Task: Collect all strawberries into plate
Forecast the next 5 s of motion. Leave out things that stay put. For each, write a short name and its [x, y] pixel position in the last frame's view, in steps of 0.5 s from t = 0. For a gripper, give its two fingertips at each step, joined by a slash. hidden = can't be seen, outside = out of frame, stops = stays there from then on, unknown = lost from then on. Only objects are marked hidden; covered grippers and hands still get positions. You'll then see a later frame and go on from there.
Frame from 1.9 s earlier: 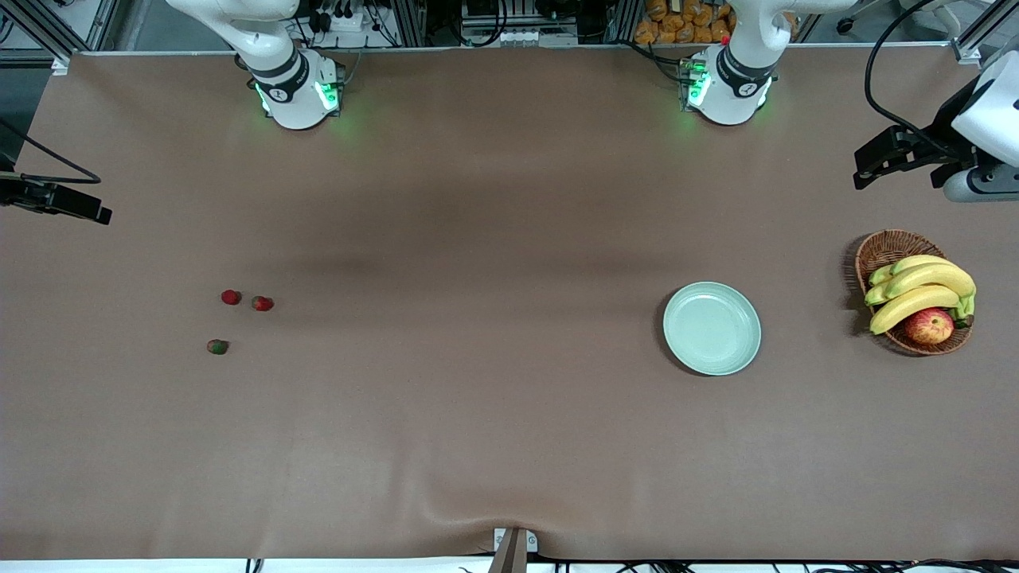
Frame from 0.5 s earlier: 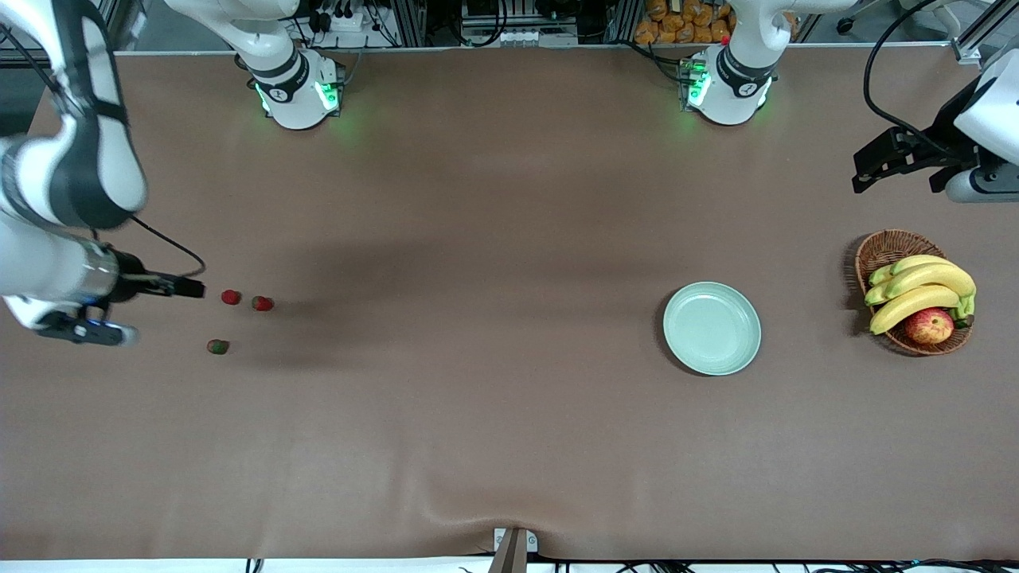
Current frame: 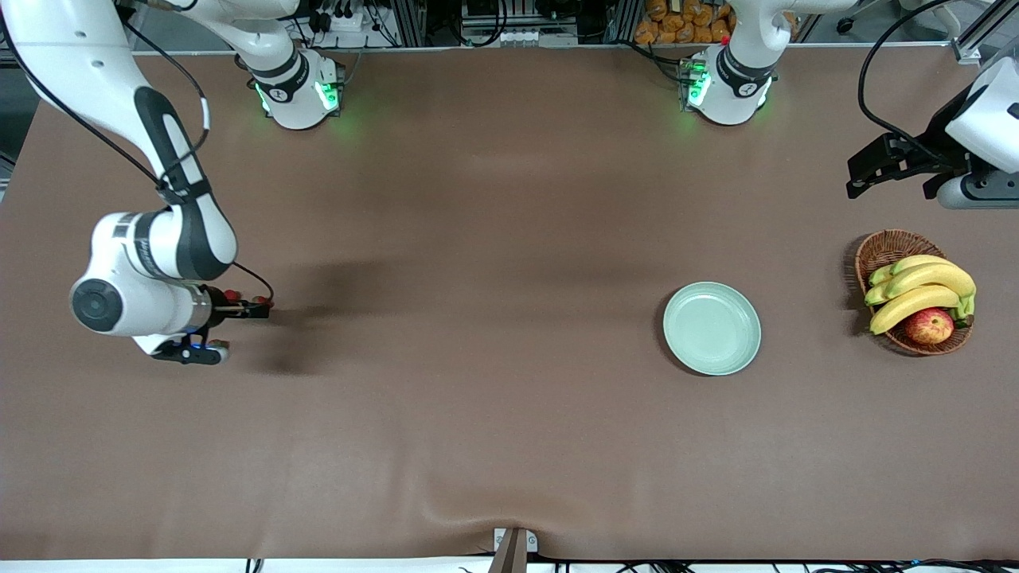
red strawberry: [263, 302] [263, 302] [263, 303] [264, 315] [269, 328] [405, 322] [509, 282] [533, 278] [526, 285] [522, 288] hidden
robot's left gripper: [851, 194]/[922, 193] [848, 192]/[919, 193] [843, 190]/[914, 192] [837, 190]/[908, 193] [837, 191]/[907, 193] [831, 210]/[899, 212] [798, 252]/[858, 251] [688, 278]/[738, 274] [617, 286]/[662, 278] [533, 290]/[571, 270] [519, 307]/[548, 280]
robot's right gripper: [224, 306]/[265, 310] [242, 303]/[282, 306] [248, 300]/[284, 302] [260, 299]/[278, 300] [257, 326]/[271, 326] [399, 320]/[412, 319] [509, 276]/[523, 273] [530, 271]/[543, 269] [501, 292]/[534, 288] [376, 324]/[410, 328] [231, 327]/[275, 331]

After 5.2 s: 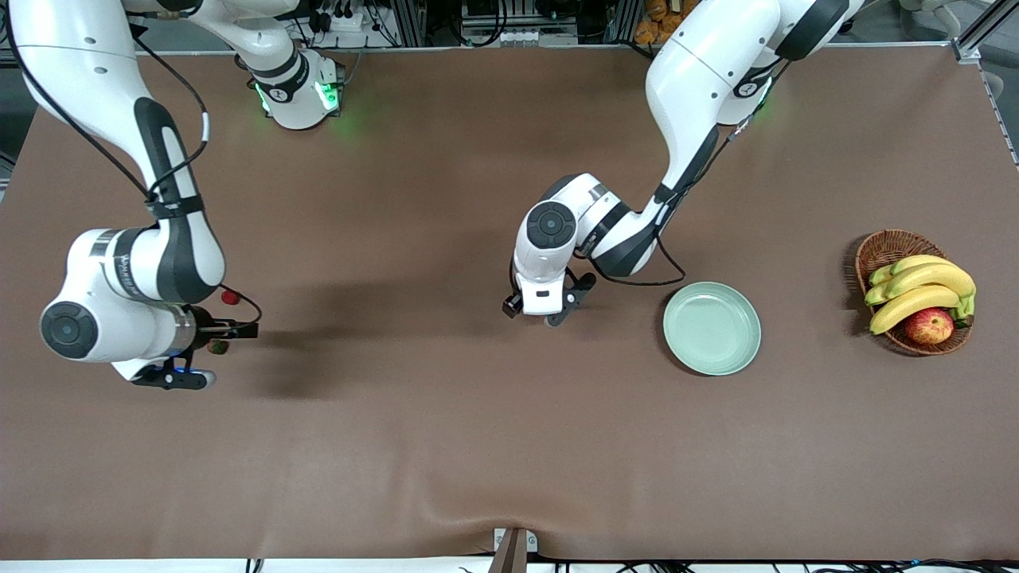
red strawberry: hidden hidden hidden hidden [691, 317] hidden [716, 341] stops
red strawberry: [231, 298] [231, 298] [231, 298] [231, 298] [231, 298] [229, 310] [316, 320] [449, 306] [501, 299] [509, 302] [508, 304]
robot's left gripper: [516, 310]/[540, 284] [513, 310]/[534, 285] [514, 303]/[526, 289] [542, 322]/[552, 311] [666, 333]/[678, 323] [703, 333]/[724, 320] [712, 337]/[755, 312] [742, 294]/[795, 273] [725, 283]/[781, 265] [614, 283]/[662, 265] [516, 292]/[555, 272]
robot's right gripper: [208, 326]/[252, 329] [186, 306]/[226, 309] [206, 298]/[239, 301] [215, 292]/[239, 294] [220, 292]/[240, 293] [225, 296]/[237, 296] [288, 335]/[302, 337] [459, 297]/[472, 300] [507, 292]/[520, 294] [482, 306]/[515, 313] [375, 336]/[410, 351]

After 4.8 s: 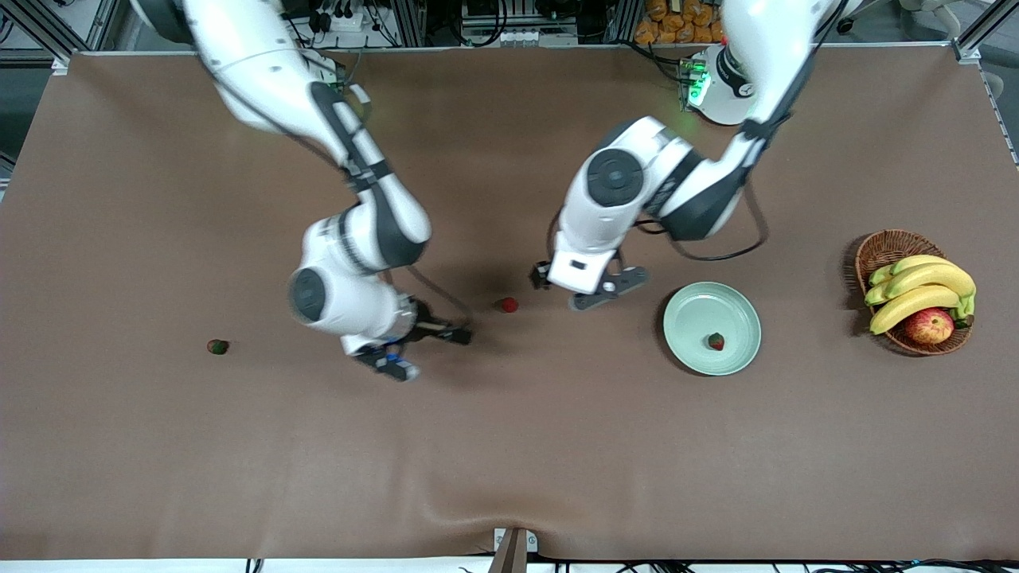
red strawberry: [508, 304] hidden hidden hidden hidden hidden hidden [699, 298] hidden [699, 298] [699, 298]
dark strawberry with green top: [218, 345] hidden [218, 345] [218, 345] [218, 345] [218, 345] [218, 345] [247, 347] [358, 344] [473, 310] hidden
robot's left gripper: [544, 286]/[586, 267] [501, 308]/[533, 290] [495, 313]/[522, 296] [500, 310]/[519, 299] [525, 319]/[536, 312] [647, 315]/[662, 309] [697, 314]/[713, 309] [691, 328]/[735, 312] [637, 314]/[681, 298] [585, 315]/[624, 297] [574, 311]/[612, 291]
robot's right gripper: [431, 324]/[466, 337] [285, 346]/[321, 358] [208, 359]/[249, 354] [194, 364]/[235, 354] [194, 359]/[233, 350] [207, 356]/[230, 349] [210, 350]/[228, 344] [218, 362]/[231, 356] [376, 341]/[389, 340] [476, 306]/[489, 307] [505, 300]/[529, 302]

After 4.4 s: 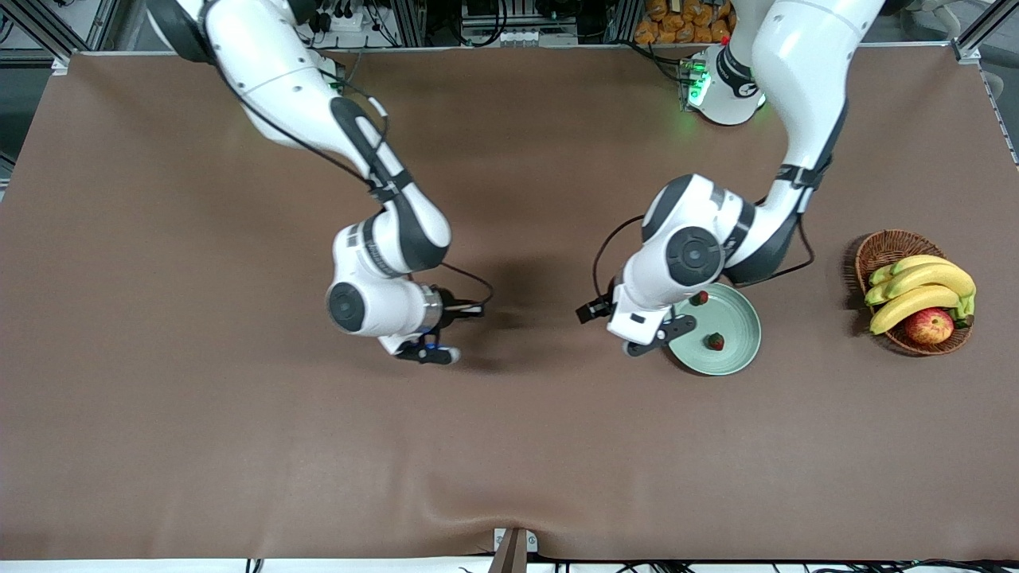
dark strawberry with green top: [473, 310] hidden hidden hidden hidden hidden hidden hidden hidden hidden [713, 323]
robot's left gripper: [590, 316]/[631, 297] [573, 311]/[612, 291] [554, 310]/[590, 289] [501, 304]/[535, 288] [509, 309]/[537, 297] [509, 310]/[535, 300] [509, 308]/[528, 300] [514, 311]/[526, 306] [618, 340]/[632, 333] [720, 340]/[736, 334] [717, 341]/[761, 329]
robot's right gripper: [468, 309]/[481, 309] [509, 298]/[529, 300] [460, 316]/[495, 324] [303, 320]/[346, 327] [162, 281]/[210, 281] [76, 253]/[134, 252] [49, 258]/[110, 258] [54, 260]/[116, 259] [56, 253]/[117, 252] [64, 233]/[122, 233] [44, 230]/[102, 232]

